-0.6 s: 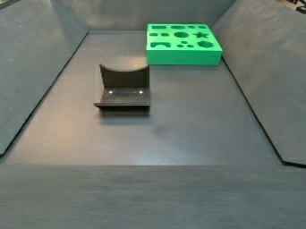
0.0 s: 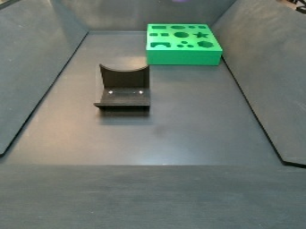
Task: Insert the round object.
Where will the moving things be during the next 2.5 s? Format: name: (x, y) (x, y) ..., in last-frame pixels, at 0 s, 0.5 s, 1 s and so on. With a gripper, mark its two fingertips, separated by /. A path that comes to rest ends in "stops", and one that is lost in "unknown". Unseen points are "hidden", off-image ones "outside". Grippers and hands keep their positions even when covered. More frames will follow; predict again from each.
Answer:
purple cylinder: (180, 0) (181, 0) (182, 9) (182, 15) (181, 20) (182, 25)
robot gripper: outside outside (174, 10)/(192, 10) (173, 13)/(191, 13) (172, 17)/(190, 17) (174, 22)/(191, 22)

